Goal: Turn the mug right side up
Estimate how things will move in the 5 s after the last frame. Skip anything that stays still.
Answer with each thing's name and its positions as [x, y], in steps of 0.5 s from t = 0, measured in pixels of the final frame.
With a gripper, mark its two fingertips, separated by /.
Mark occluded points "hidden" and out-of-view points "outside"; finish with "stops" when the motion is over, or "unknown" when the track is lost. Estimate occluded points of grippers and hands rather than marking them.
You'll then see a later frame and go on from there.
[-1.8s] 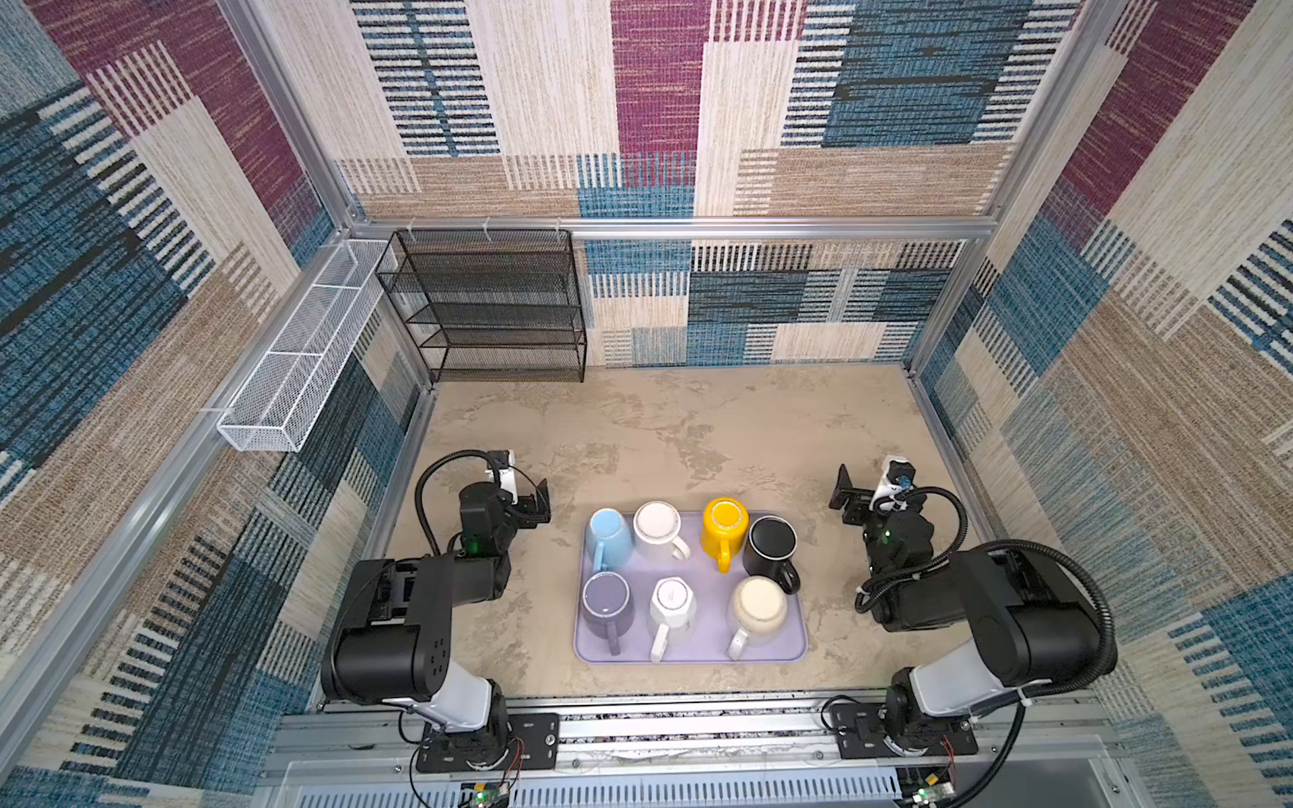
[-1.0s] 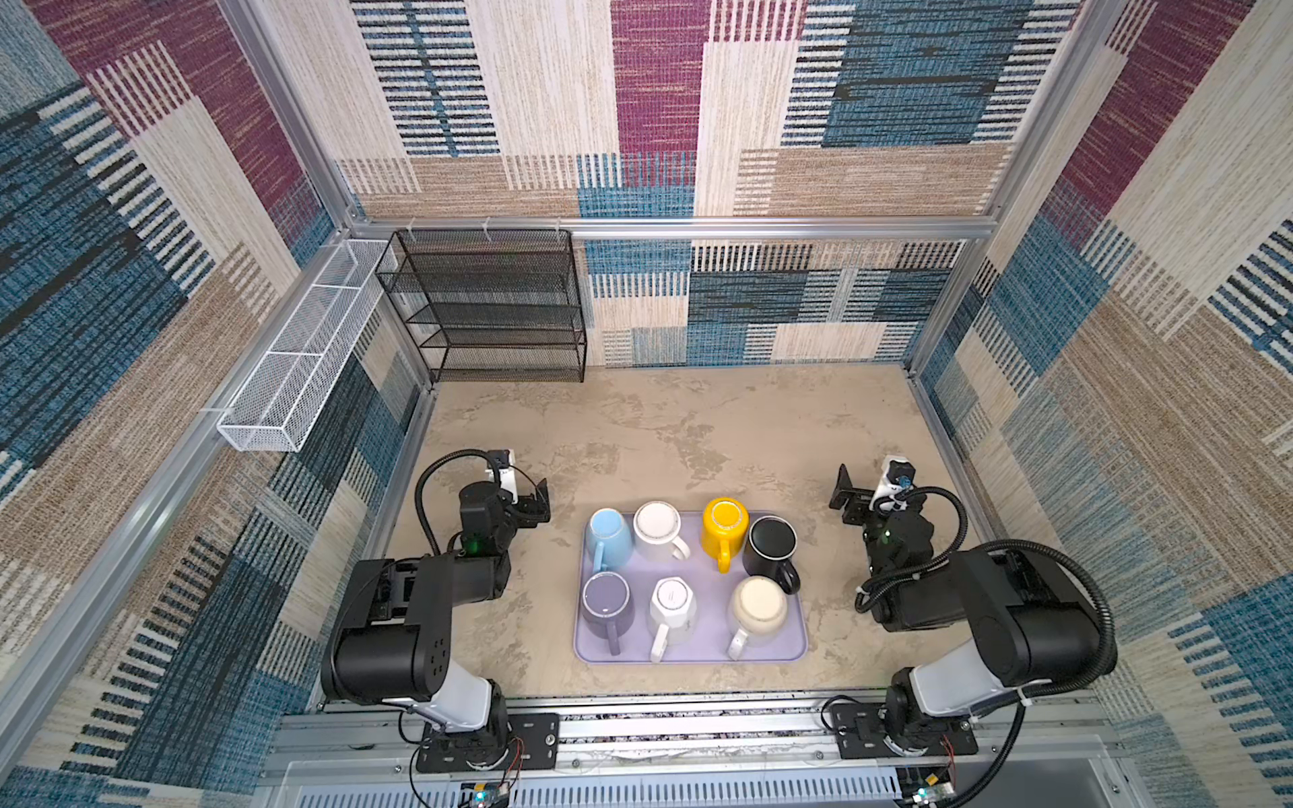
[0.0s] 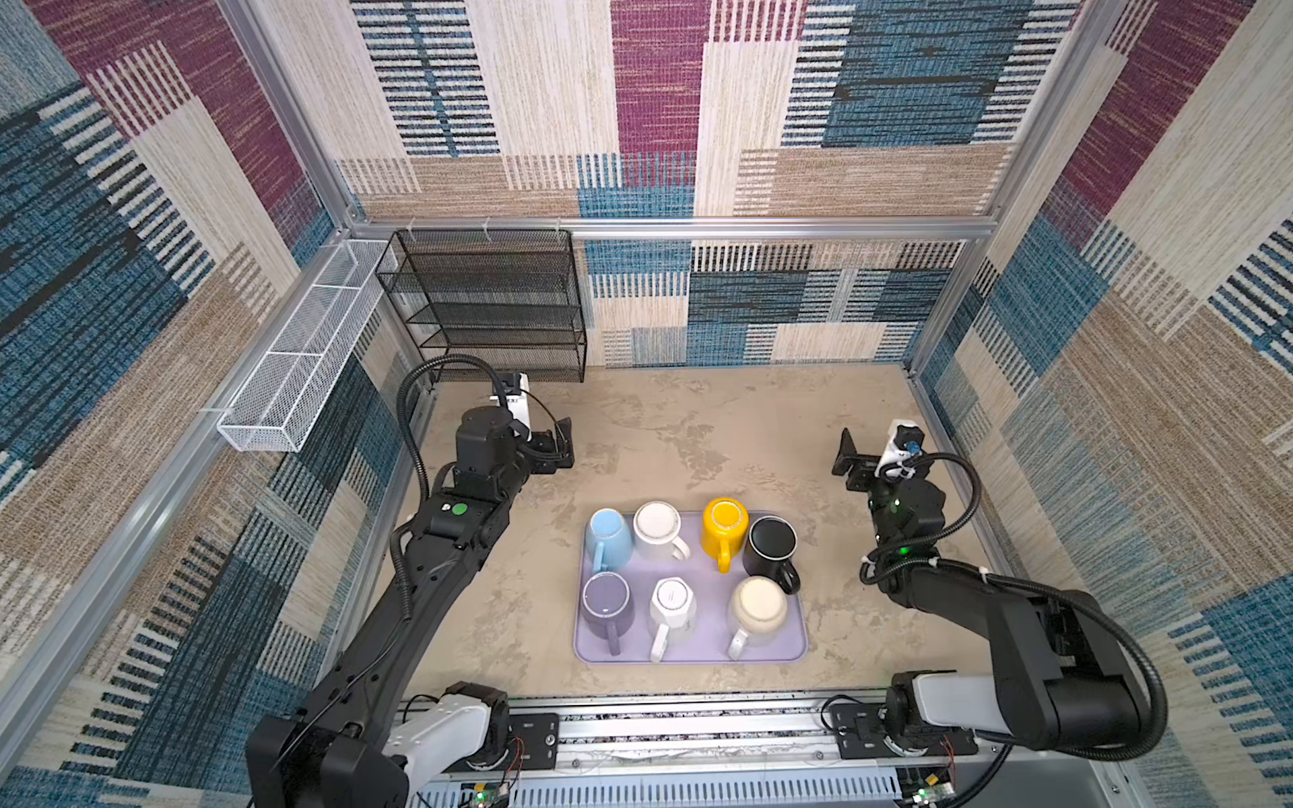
light blue mug: [608, 537] [608, 537] [608, 537] [608, 537] [608, 537] [608, 537] [608, 537] [608, 537] hidden hidden [610, 467]
robot's left gripper: [511, 421]/[567, 421] [541, 495]/[593, 497] [573, 544]/[611, 544] [582, 559]/[613, 561] [591, 553]/[614, 555] [595, 554]/[613, 557] [601, 552]/[610, 553] [604, 550]/[610, 551] [605, 542]/[611, 542] [601, 530]/[607, 530] [597, 504]/[603, 503]
robot's right gripper: [847, 433]/[901, 438] [809, 368]/[860, 370] [773, 408]/[812, 410] [767, 414]/[805, 418] [767, 417]/[805, 421] [766, 420]/[803, 423] [765, 426]/[801, 429] [764, 429]/[800, 432] [761, 431]/[795, 434] [754, 438]/[785, 441] [726, 446]/[752, 447]

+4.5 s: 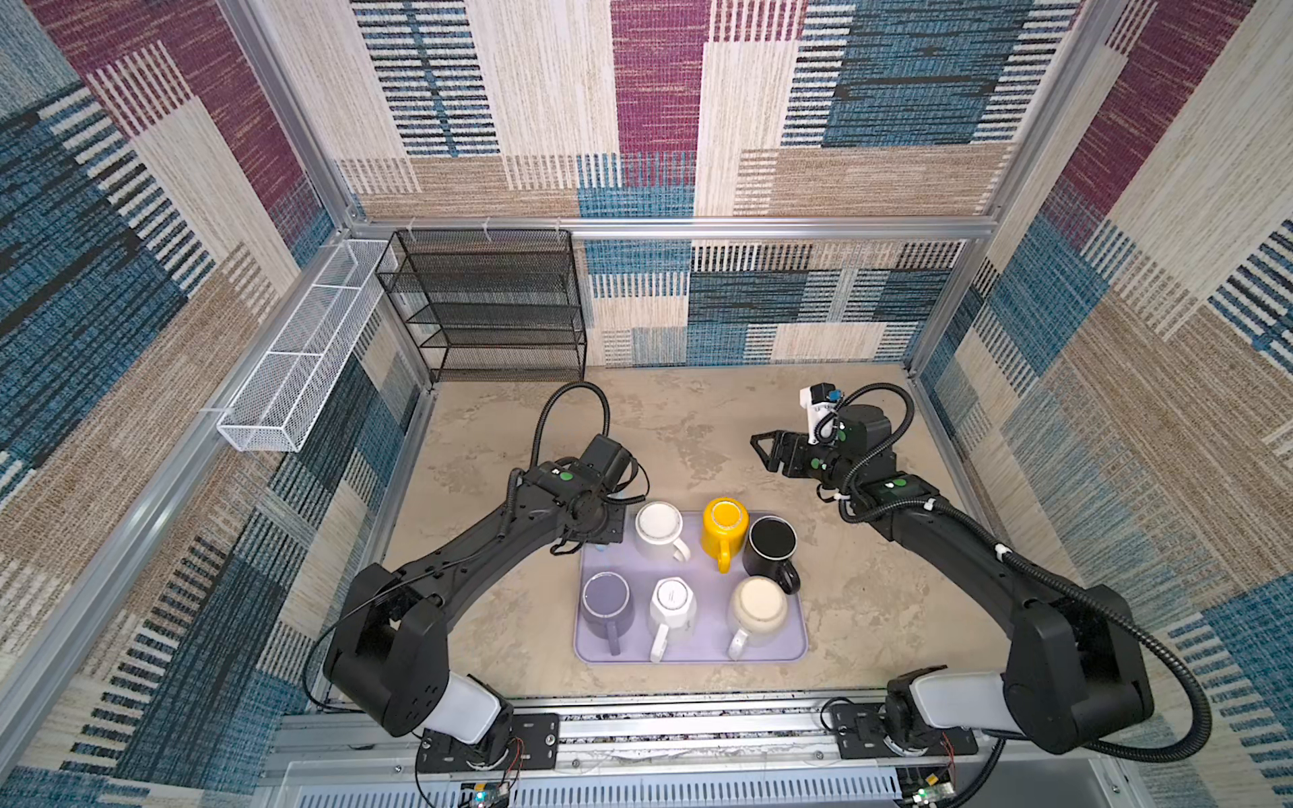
light blue mug: hidden [610, 467] [618, 438] [632, 405] [643, 396] [649, 396] [652, 396] [654, 396] [652, 396] [654, 389] [716, 353]
robot's left gripper: [600, 529]/[606, 529] [598, 501]/[603, 500] [614, 466]/[619, 465] [633, 432]/[636, 432] [646, 425]/[648, 426] [649, 429]/[650, 430] [653, 430]/[654, 432] [655, 431]/[656, 433] [657, 429]/[662, 440] [646, 435]/[660, 442] [614, 456]/[639, 463]
robot's right gripper: [752, 439]/[784, 442] [724, 447]/[750, 447] [686, 454]/[702, 450] [680, 453]/[689, 447] [679, 445]/[680, 438] [671, 430]/[670, 425] [666, 429]/[665, 426] [666, 430]/[666, 428] [668, 430]/[668, 429] [671, 422]/[673, 421] [718, 375]/[722, 376]

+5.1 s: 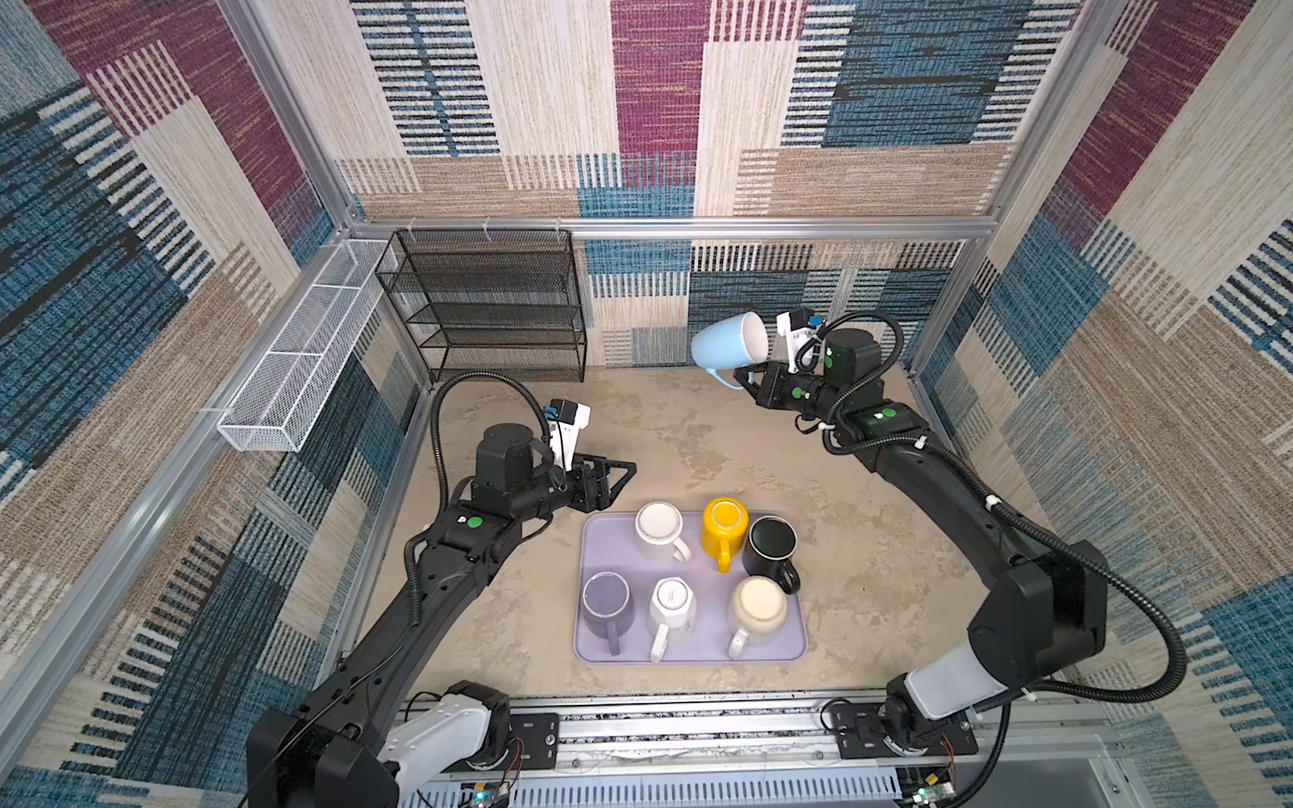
light blue mug: [729, 345] [777, 356] [817, 388] [832, 408] [834, 412] [834, 412] [834, 412] [834, 412] [834, 412] hidden [834, 412]
robot's left gripper: [609, 461]/[635, 468] [604, 471]/[632, 478] [607, 471]/[635, 479] [607, 470]/[639, 480] [607, 473]/[639, 483] [606, 473]/[643, 484] [604, 474]/[642, 486] [598, 480]/[637, 489] [602, 511]/[645, 517] [575, 577]/[621, 575] [580, 630]/[619, 626]
robot's right gripper: [734, 372]/[738, 373] [779, 374]/[785, 375] [818, 405]/[825, 405] [836, 421]/[843, 421] [837, 427]/[843, 426] [836, 431]/[842, 431] [835, 430]/[842, 430] [828, 422]/[854, 422] [816, 393]/[843, 394] [756, 404]/[781, 402] [723, 415]/[747, 411]

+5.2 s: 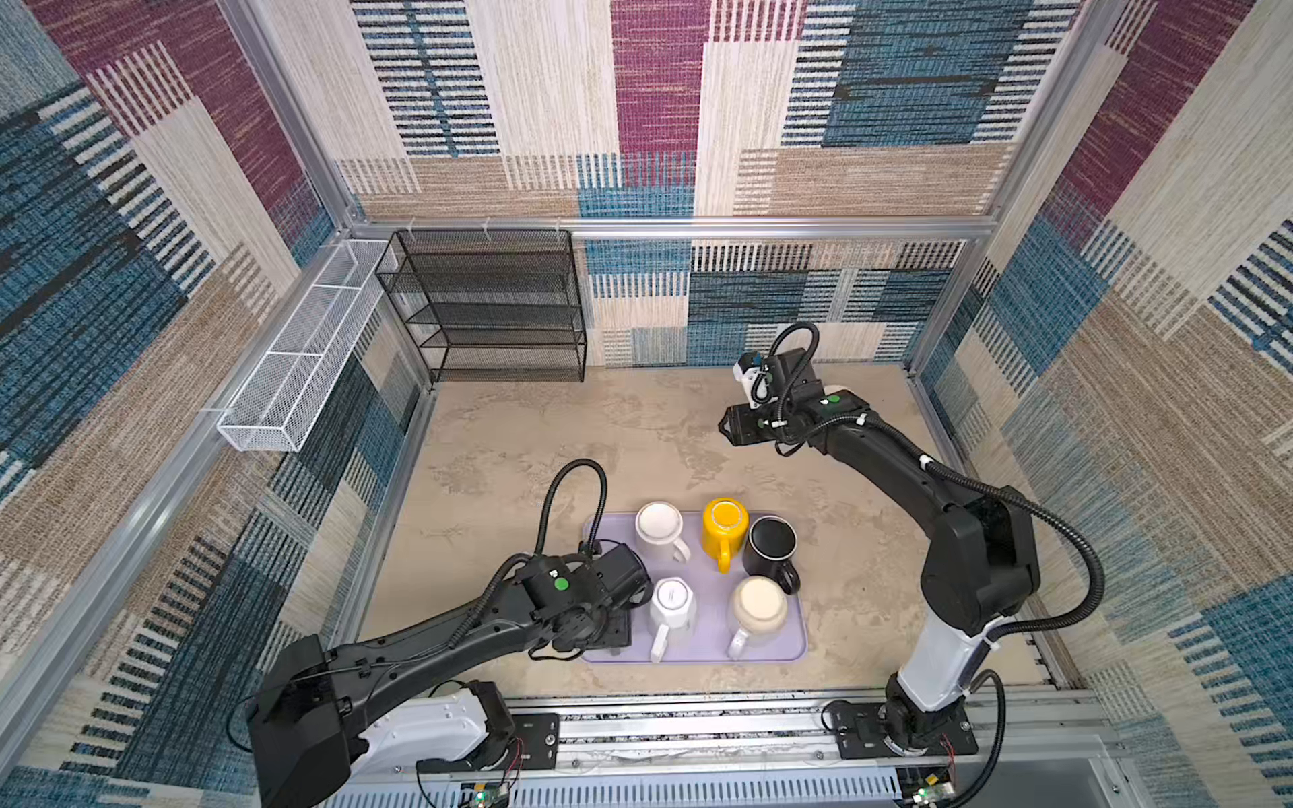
purple mug: [606, 604] hidden hidden hidden hidden hidden hidden [584, 555] [590, 534] [604, 482] [619, 448]
robot's left gripper: [584, 633]/[622, 630] [597, 621]/[622, 620] [599, 605]/[615, 605] [600, 602]/[616, 602] [603, 600]/[614, 600] [603, 599]/[609, 598] [593, 591]/[600, 591] [597, 582]/[604, 581] [590, 566]/[596, 565] [605, 520]/[610, 519] [626, 445]/[630, 444]
robot's right gripper: [720, 426]/[743, 423] [720, 438]/[744, 434] [720, 442]/[743, 438] [719, 445]/[743, 441] [719, 447]/[743, 443] [717, 449]/[741, 446] [715, 451]/[738, 447] [710, 467]/[731, 465] [686, 486]/[704, 480] [676, 493]/[690, 487] [666, 472]/[676, 466]

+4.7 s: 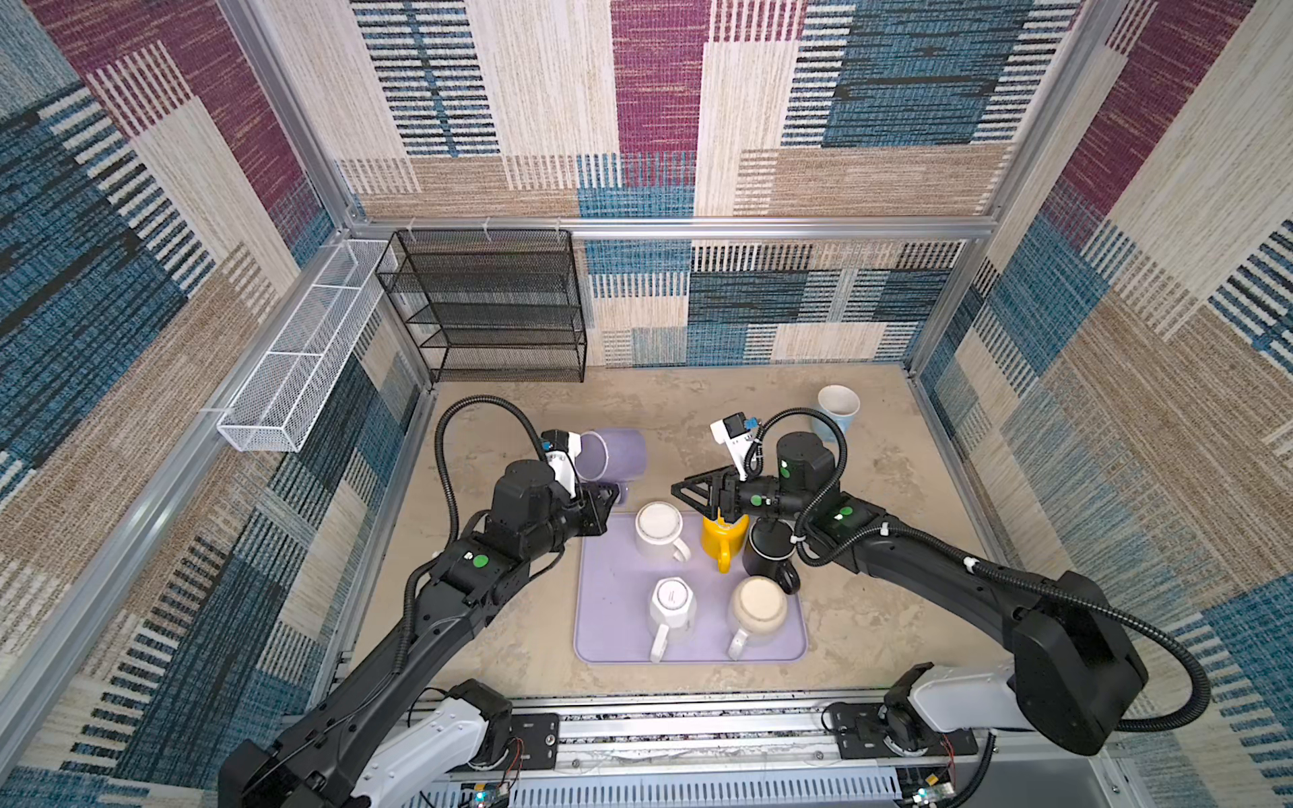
purple mug: [610, 457] [624, 442] [639, 428] [649, 420] [655, 417] [658, 422] [662, 424] [668, 419] [695, 400] [737, 381] [764, 376]
robot's left gripper: [611, 490]/[616, 489] [631, 440]/[635, 440] [638, 457]/[641, 458] [652, 457]/[655, 458] [657, 455]/[659, 457] [658, 459]/[660, 461] [652, 457]/[658, 464] [646, 461]/[658, 472] [636, 471]/[650, 483] [636, 476]/[651, 486] [625, 484]/[642, 493]
robot's right gripper: [673, 490]/[684, 484] [665, 466]/[673, 460] [664, 463]/[668, 458] [662, 458]/[663, 455] [663, 456]/[663, 454] [666, 459]/[667, 456] [670, 460]/[672, 458] [678, 455]/[680, 452] [695, 437]/[699, 434] [746, 411]/[753, 410] [771, 405]/[779, 404]

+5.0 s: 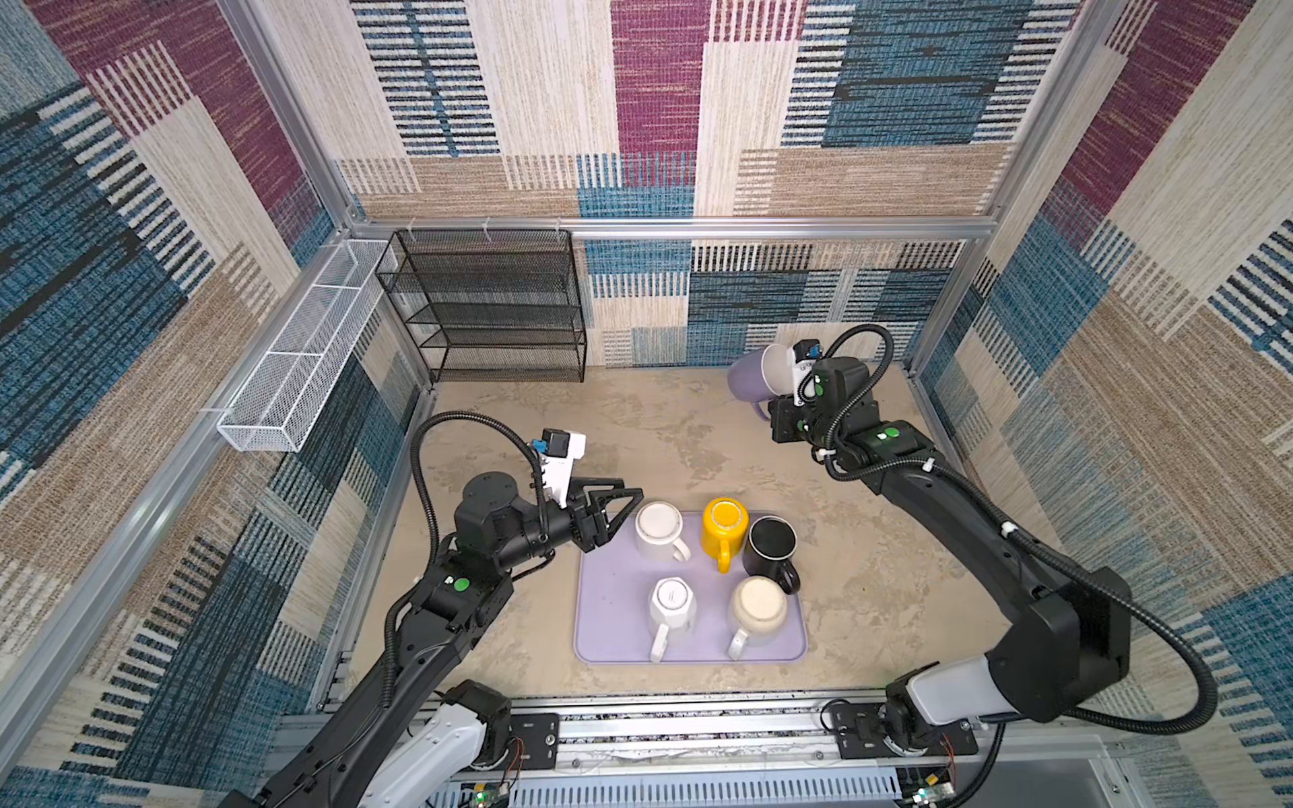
purple mug: [764, 376] [776, 385] [782, 404] [786, 414] stops
robot's left gripper: [625, 484]/[642, 493] [619, 486]/[638, 495] [617, 488]/[637, 496] [617, 491]/[637, 500] [610, 496]/[631, 505] [608, 495]/[629, 503] [607, 494]/[628, 502] [606, 493]/[628, 501] [605, 496]/[627, 503] [611, 516]/[632, 519] [627, 576]/[648, 581]
robot's right gripper: [771, 405]/[779, 404] [783, 408]/[791, 408] [788, 420]/[795, 419] [792, 428]/[799, 428] [793, 429]/[800, 428] [796, 432]/[803, 431] [790, 428]/[808, 426] [783, 429]/[800, 427] [786, 424]/[802, 423] [785, 441]/[800, 442] [785, 445]/[800, 446]

